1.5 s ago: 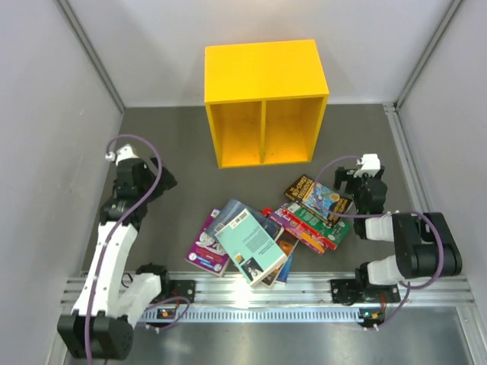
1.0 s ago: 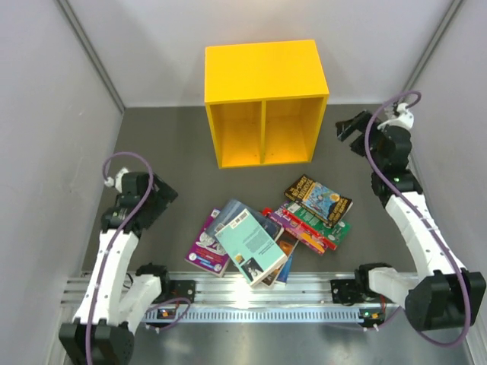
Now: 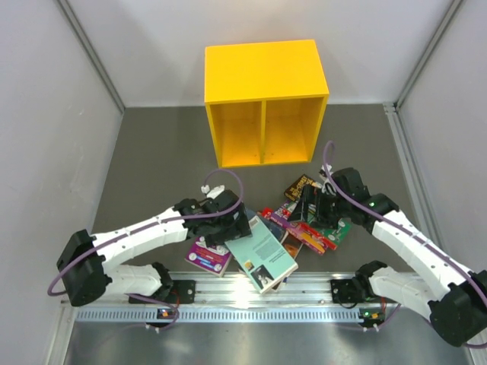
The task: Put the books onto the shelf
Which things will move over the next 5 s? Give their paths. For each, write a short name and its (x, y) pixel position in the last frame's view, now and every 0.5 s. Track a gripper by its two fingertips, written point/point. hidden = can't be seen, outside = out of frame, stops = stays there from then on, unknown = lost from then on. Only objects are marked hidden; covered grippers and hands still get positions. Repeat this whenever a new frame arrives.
teal paperback book: (261, 254) (264, 257) (266, 259) (264, 259) (268, 243) (289, 84) (299, 63) (306, 52) (299, 58) (296, 63) (294, 65)
robot's left gripper: (224, 243)/(249, 236) (218, 252)/(246, 244) (229, 268)/(257, 261) (228, 270)/(254, 260) (223, 265)/(249, 254) (209, 240)/(237, 228) (208, 240)/(235, 229) (200, 233)/(227, 220) (202, 223)/(231, 214) (207, 220)/(235, 214) (202, 222)/(230, 214)
robot's right gripper: (289, 220)/(309, 225) (283, 231)/(302, 234) (273, 251)/(291, 252) (279, 260)/(281, 260) (281, 247)/(283, 246) (304, 95)/(306, 95) (310, 73)/(311, 74) (320, 63)/(321, 64) (314, 72)/(315, 74) (306, 77)/(307, 78) (306, 69)/(316, 75)

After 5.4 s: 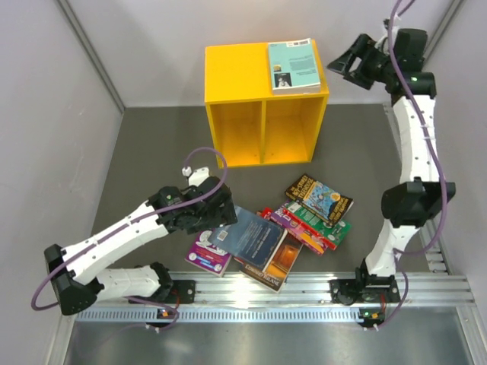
dark blue paperback book: (249, 236) (249, 236) (252, 236) (264, 231) (259, 209) (252, 188) (251, 177) (249, 166) (253, 157) (257, 152) (260, 146)
robot's left gripper: (204, 226)/(232, 220) (212, 246)/(238, 237) (224, 252)/(245, 238) (241, 234)/(243, 232) (233, 199)/(237, 197) (234, 183)/(238, 183) (231, 175)/(234, 174) (228, 162)/(231, 162) (233, 151)/(235, 150) (250, 133)/(253, 132) (251, 130)/(253, 128)
robot's right gripper: (328, 67)/(343, 76) (337, 150)/(353, 160) (327, 179)/(346, 186) (324, 191)/(343, 197) (274, 198)/(285, 204) (260, 189)/(270, 196) (255, 184)/(259, 191) (260, 185)/(258, 189) (268, 175)/(254, 182) (274, 179)/(257, 186) (279, 176)/(260, 184)

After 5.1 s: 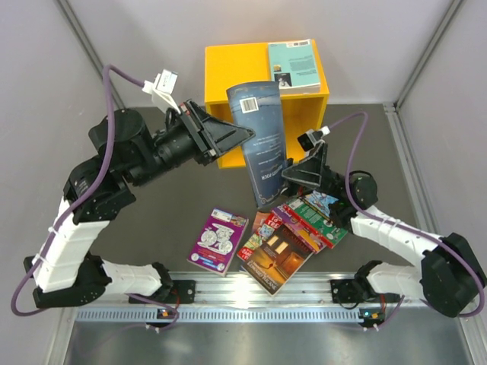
dark blue paperback book: (261, 144) (262, 147) (274, 110) (295, 61) (294, 54) (301, 59) (303, 60) (297, 60) (291, 61) stops
robot's left gripper: (250, 133)/(252, 131) (238, 147)/(241, 145) (226, 151)/(256, 141) (195, 161)/(223, 151) (169, 168)/(195, 156) (179, 168)/(209, 159) (186, 167)/(216, 159) (188, 168)/(217, 159) (189, 167)/(219, 158) (219, 188)/(247, 185) (255, 191)/(280, 185)
robot's right gripper: (281, 172)/(260, 181) (275, 174)/(273, 175) (301, 128)/(302, 128) (307, 57)/(308, 59) (302, 62)/(303, 64) (318, 54)/(322, 65) (317, 61)/(322, 70) (298, 67)/(307, 76) (332, 70)/(352, 83) (336, 167)/(358, 181) (326, 208)/(349, 221)

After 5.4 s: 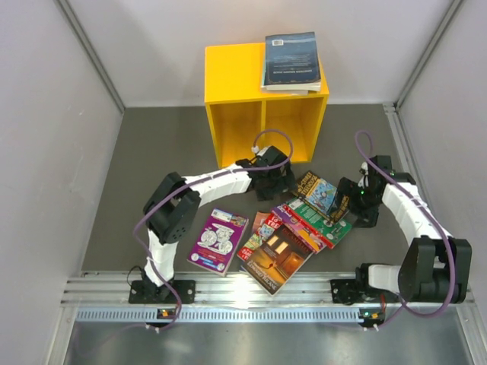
black Treehouse book: (322, 196) (322, 196) (329, 195) (321, 198) (309, 192) (300, 197) (306, 204) (307, 201) (297, 193) (288, 132) (294, 63)
robot's left gripper: (273, 197)/(295, 190) (288, 192)/(307, 183) (305, 183)/(308, 181) (303, 172)/(306, 171) (294, 158)/(297, 158) (284, 165)/(286, 164) (287, 166)/(288, 165) (287, 164)/(289, 163) (276, 156)/(278, 156) (260, 125)/(271, 119) (213, 130)/(230, 124)
robot's right gripper: (328, 214)/(352, 226) (327, 217)/(351, 229) (325, 215)/(349, 227) (320, 172)/(337, 183) (310, 183)/(321, 191) (311, 188)/(321, 192) (314, 189)/(306, 192) (313, 193)/(312, 193) (299, 191)/(298, 191) (292, 153)/(291, 153) (319, 24)/(319, 25)

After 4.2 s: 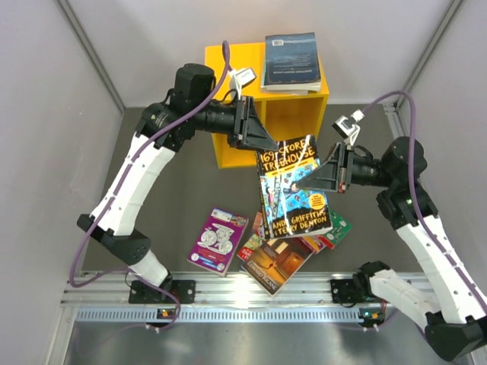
black Treehouse book: (294, 187) (284, 83) (303, 47) (296, 35) (291, 42) (289, 50) (288, 52) (288, 52) (289, 53) stops
robot's left gripper: (275, 148)/(277, 147) (223, 107)/(239, 100) (216, 135)/(233, 128) (221, 135)/(238, 126) (216, 144)/(234, 136) (215, 144)/(233, 137) (211, 118)/(231, 109) (226, 76)/(226, 76) (237, 61)/(237, 61) (261, 63)/(261, 63) (262, 67)/(262, 67)
robot's right gripper: (295, 184)/(295, 184) (289, 79)/(288, 80) (330, 26)/(329, 27) (297, 33)/(297, 34) (297, 39)/(297, 40) (303, 34)/(312, 43) (356, 43)/(362, 48) (328, 68)/(328, 68) (330, 83)/(330, 83) (316, 83)/(316, 83) (315, 82)/(315, 82)

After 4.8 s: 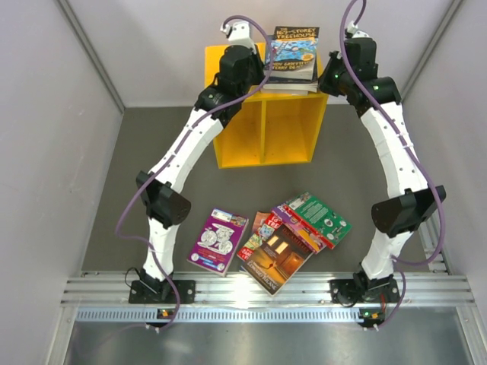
purple Roald Dahl book: (303, 225) (303, 225) (303, 225) (303, 225) (303, 225) (303, 226) (302, 223) (297, 213) (285, 201) (276, 190) (283, 182)
brown and orange book: (276, 259) (276, 259) (276, 259) (276, 259) (276, 259) (277, 260) (282, 262) (289, 265) stops
green book with red spine: (318, 220) (318, 220) (318, 220) (318, 220) (318, 220) (319, 219) (325, 217) (332, 215) stops
robot's left gripper: (262, 65)/(262, 65) (255, 71)/(255, 71) (179, 70)/(201, 66) (160, 117)/(184, 108) (152, 150)/(168, 140) (152, 158)/(166, 148) (155, 158)/(169, 148) (180, 155)/(198, 147) (230, 150)/(249, 142) (261, 160)/(278, 155) (276, 164)/(281, 163)
robot's right gripper: (316, 83)/(316, 83) (317, 80)/(327, 82) (335, 131)/(365, 138) (286, 229)/(311, 219) (289, 241)/(312, 229) (291, 243)/(307, 233) (305, 235)/(306, 235) (287, 205)/(288, 204) (286, 203)/(286, 203) (281, 199)/(282, 198) (283, 189)/(284, 189)

